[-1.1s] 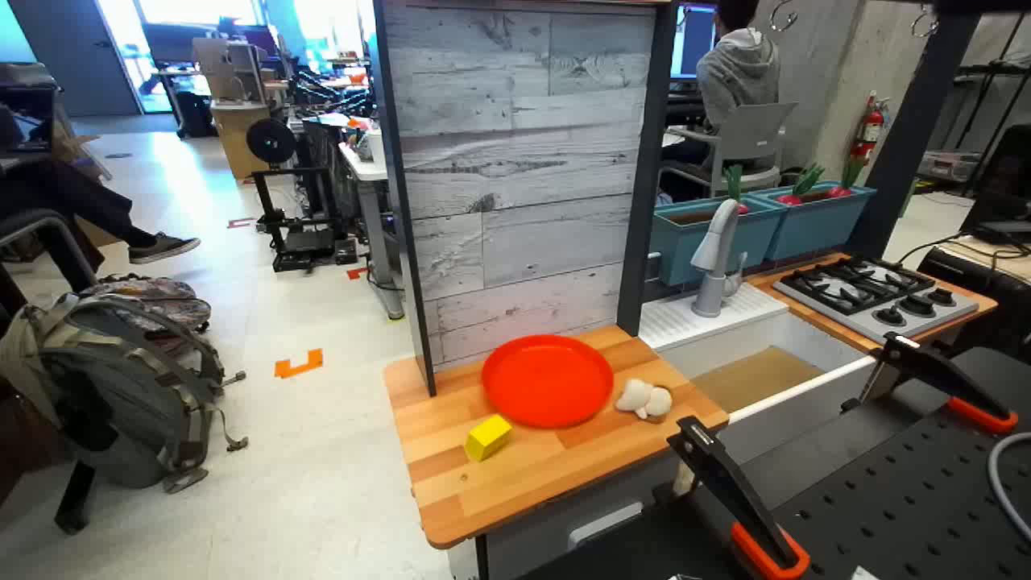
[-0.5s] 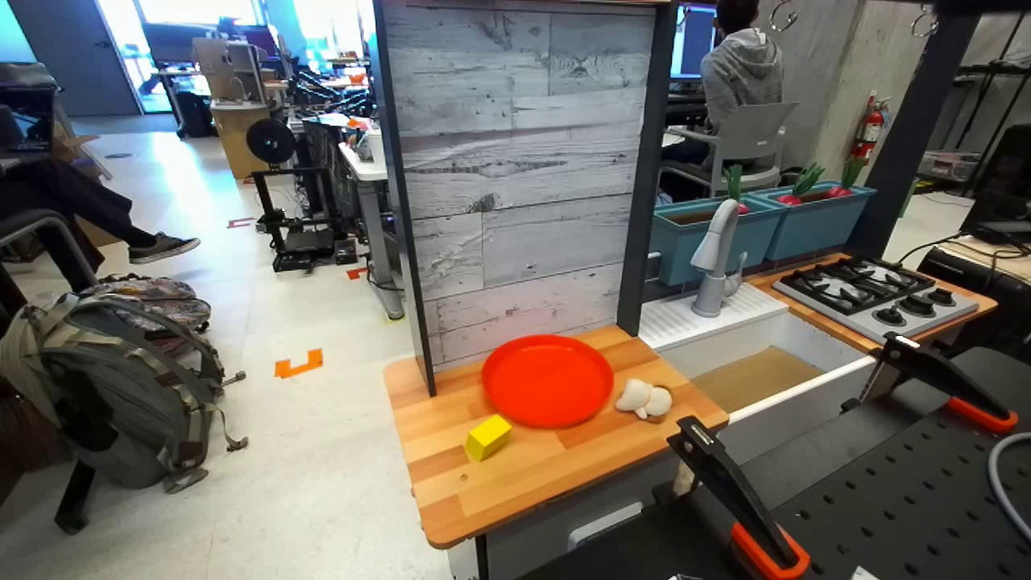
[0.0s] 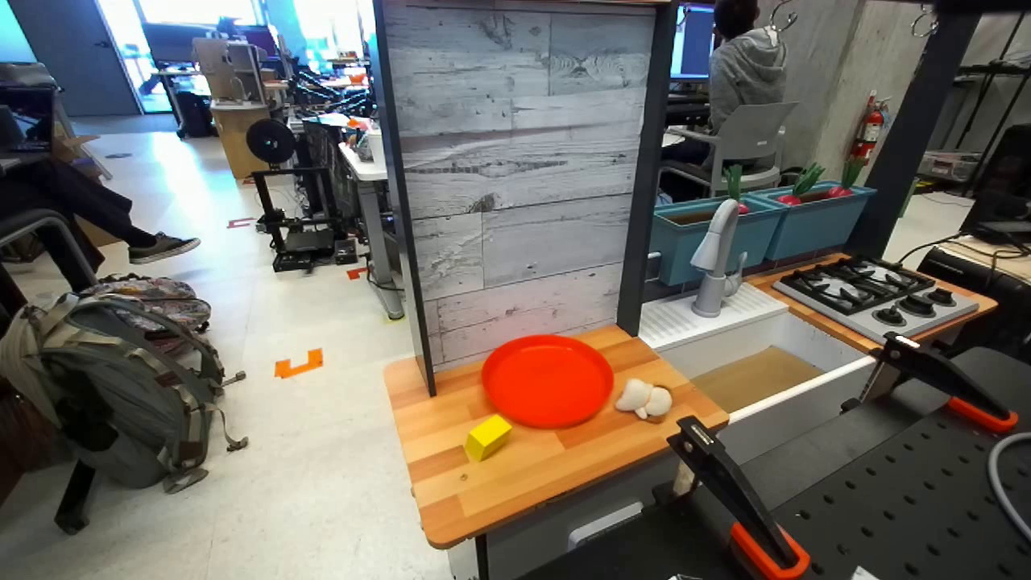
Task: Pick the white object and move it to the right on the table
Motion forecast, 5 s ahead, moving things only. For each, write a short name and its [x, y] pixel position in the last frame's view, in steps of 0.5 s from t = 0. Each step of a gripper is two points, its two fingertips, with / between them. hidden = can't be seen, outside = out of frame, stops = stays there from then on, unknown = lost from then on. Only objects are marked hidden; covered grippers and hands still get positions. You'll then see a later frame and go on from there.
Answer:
white plush toy: [644, 400] [644, 400] [644, 400] [644, 400] [644, 400] [644, 400] [644, 400] [644, 400] [640, 388] [631, 356] [579, 318]
gripper: outside/[1018, 4] outside [895, 50]/[786, 46] [804, 109]/[705, 102] [738, 191]/[653, 189] [714, 299]/[642, 302] [706, 363]/[642, 370] [687, 393]/[629, 404] [659, 398]/[637, 403] [650, 365]/[641, 367] [590, 315]/[580, 318]

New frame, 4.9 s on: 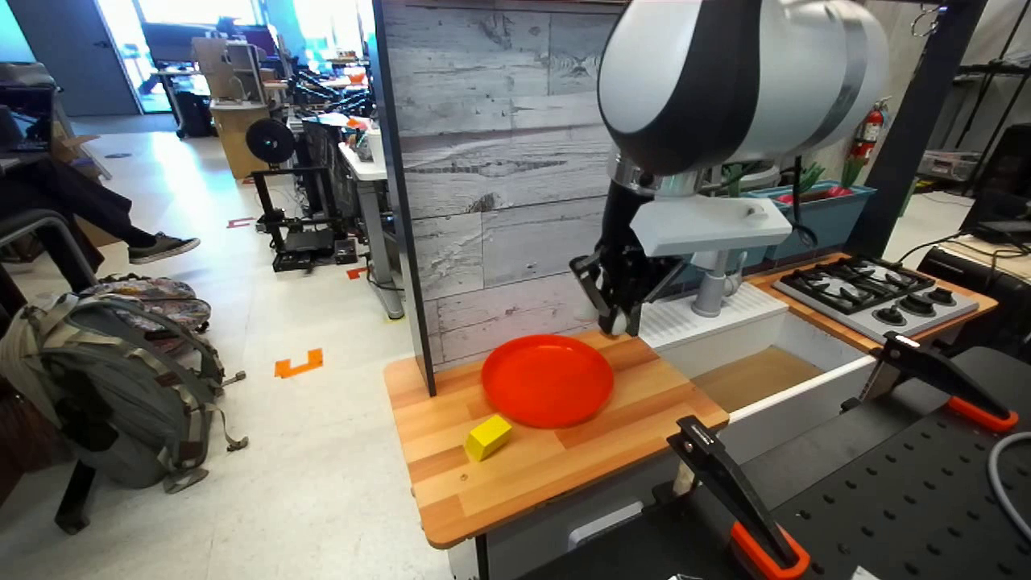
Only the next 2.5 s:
white plush toy: [606, 319] [508, 314] [462, 338] [459, 370] [460, 386] [461, 398]
gripper: [616, 327]/[606, 329] [523, 322]/[512, 325] [479, 345]/[468, 348] [476, 378]/[466, 381] [481, 398]/[471, 403] [483, 400]/[452, 414]

